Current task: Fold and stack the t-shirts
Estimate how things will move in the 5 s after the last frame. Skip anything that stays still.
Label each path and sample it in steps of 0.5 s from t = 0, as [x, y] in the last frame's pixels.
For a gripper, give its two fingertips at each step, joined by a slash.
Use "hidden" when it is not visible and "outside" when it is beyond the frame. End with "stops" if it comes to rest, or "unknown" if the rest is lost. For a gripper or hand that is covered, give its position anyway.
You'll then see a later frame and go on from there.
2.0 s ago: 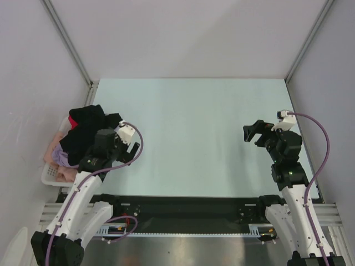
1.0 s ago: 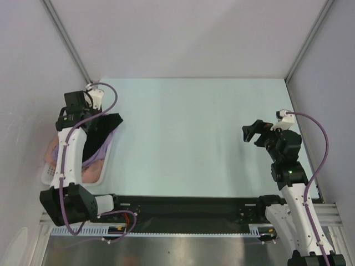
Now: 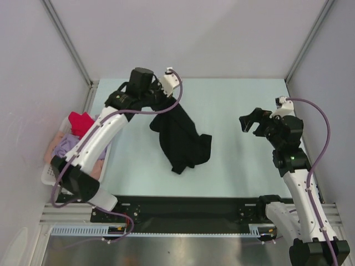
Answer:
black t-shirt: [180, 136] [174, 138] [173, 138] [176, 135] [207, 121] [233, 104] [237, 125] [209, 154] [205, 157] [205, 157] [205, 154]
robot's left gripper: [167, 101]/[167, 101] [149, 100]/[161, 112] [150, 143]/[160, 156] [150, 147]/[159, 161] [170, 135]/[176, 151] [162, 118]/[171, 134] [142, 104]/[155, 118] [123, 105]/[137, 115] [161, 139]/[166, 154] [163, 154]/[164, 159] [161, 141]/[161, 141]
robot's right gripper: [241, 117]/[258, 120] [217, 131]/[228, 132] [191, 147]/[200, 146] [194, 139]/[194, 139] [221, 100]/[221, 100] [254, 56]/[254, 56] [214, 62]/[214, 62] [158, 125]/[170, 117] [234, 136]/[247, 139] [244, 147]/[260, 153] [256, 148]/[256, 148]

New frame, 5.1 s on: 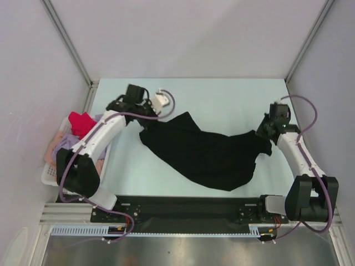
black t-shirt: [205, 152] [206, 99] [206, 97] [202, 79] [202, 62] [201, 80] [187, 112] [190, 115] [191, 116] [199, 122] [202, 124]
robot's left gripper: [154, 123]/[154, 123] [121, 55]/[121, 55] [110, 62]/[110, 62] [129, 42]/[129, 42] [123, 16]/[123, 16] [135, 96]/[135, 96] [133, 126]/[133, 126] [133, 126]/[133, 126] [134, 130]/[134, 130] [140, 146]/[140, 146] [137, 144]/[137, 144]
robot's right gripper: [259, 133]/[259, 133] [291, 41]/[291, 41] [305, 54]/[305, 54] [268, 29]/[268, 29] outside [234, 91]/[234, 91] [210, 158]/[213, 158] [233, 129]/[247, 133] [245, 126]/[246, 127] [266, 149]/[266, 149] [268, 147]/[268, 147]

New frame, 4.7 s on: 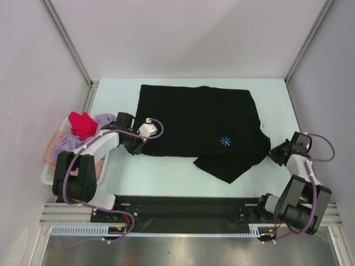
black t-shirt: [202, 126] [202, 124] [202, 124] [202, 124] [201, 126] [201, 128] [205, 118] [207, 117] [204, 110] [207, 69] [209, 77]
robot's left gripper: [140, 152]/[140, 152] [136, 141]/[138, 143] [135, 128]/[140, 137] [138, 148]/[141, 156] [142, 142]/[145, 152] [131, 153]/[132, 165] [130, 139]/[130, 139] [82, 102]/[82, 102] [112, 53]/[112, 53] [115, 25]/[115, 25] [119, 78]/[119, 78]
robot's right gripper: [268, 154]/[268, 154] [266, 138]/[270, 144] [261, 138]/[271, 148] [240, 159]/[250, 166] [250, 159]/[250, 159] [255, 159]/[255, 159] [267, 136]/[267, 136] [313, 95]/[313, 95] [287, 29]/[287, 29] [291, 5]/[291, 5] [281, 67]/[281, 67]

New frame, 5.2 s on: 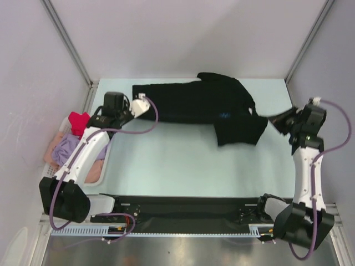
black t-shirt: [205, 105] [200, 126] [197, 120] stops
robot's left gripper: [122, 115]/[122, 115] [123, 154]/[123, 154] [130, 129]/[130, 129] [131, 124]/[133, 126] [129, 121]/[134, 126] [132, 123]/[132, 123] [131, 123]/[131, 123] [131, 116]/[131, 116] [131, 118]/[132, 118] [129, 111]/[138, 119] [130, 131]/[137, 142]
robot's right gripper: [269, 117]/[269, 117] [258, 151]/[258, 151] [255, 126]/[255, 126] [252, 119]/[256, 122] [249, 140]/[253, 143] [248, 142]/[251, 144] [250, 139]/[250, 139] [251, 127]/[251, 127] [249, 119]/[249, 119] [257, 115]/[264, 121] [258, 143]/[265, 150]

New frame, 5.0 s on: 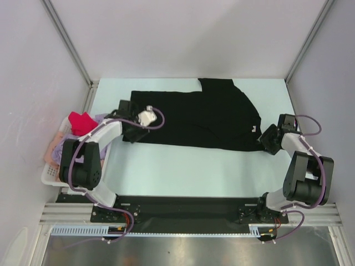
black t-shirt: [197, 117] [199, 117] [203, 131] [202, 139] [202, 142] stops
robot's left gripper: [130, 127]/[137, 139] [134, 139]/[134, 139] [135, 157]/[135, 157] [131, 148]/[136, 159] [126, 109]/[136, 114] [127, 114]/[134, 116] [129, 117]/[135, 119] [134, 125]/[134, 125] [134, 120]/[134, 120] [135, 120]/[135, 120] [132, 125]/[132, 125]
robot's right gripper: [258, 143]/[265, 150] [264, 149]/[264, 149] [279, 156]/[279, 156] [285, 152]/[286, 164] [247, 86]/[256, 90] [231, 99]/[238, 102] [230, 101]/[230, 101] [235, 94]/[235, 94] [232, 95]/[238, 98] [229, 99]/[229, 99] [241, 100]/[241, 100]

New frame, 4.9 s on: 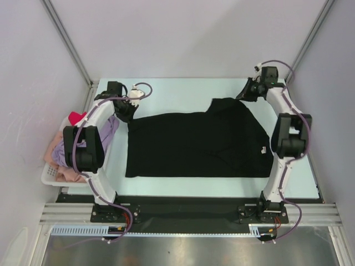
black t-shirt: [202, 142] [202, 149] [202, 153] [202, 154] [202, 154] [203, 153] [204, 152] [204, 152] [204, 152] [203, 151] [201, 147]
robot's left gripper: [133, 121]/[133, 121] [129, 138]/[129, 138] [127, 136]/[127, 136] [125, 137]/[130, 144] [126, 122]/[133, 130] [135, 131]/[135, 131] [132, 129]/[132, 129] [131, 125]/[138, 130] [138, 133]/[141, 136] [140, 143]/[140, 143] [154, 169]/[154, 169]
robot's right gripper: [237, 98]/[237, 98] [246, 142]/[246, 142] [251, 146]/[251, 146] [250, 153]/[255, 157] [257, 132]/[263, 136] [257, 132]/[257, 132] [260, 132]/[262, 134] [272, 131]/[277, 136] [271, 159]/[276, 168] [270, 156]/[270, 156] [244, 108]/[244, 108]

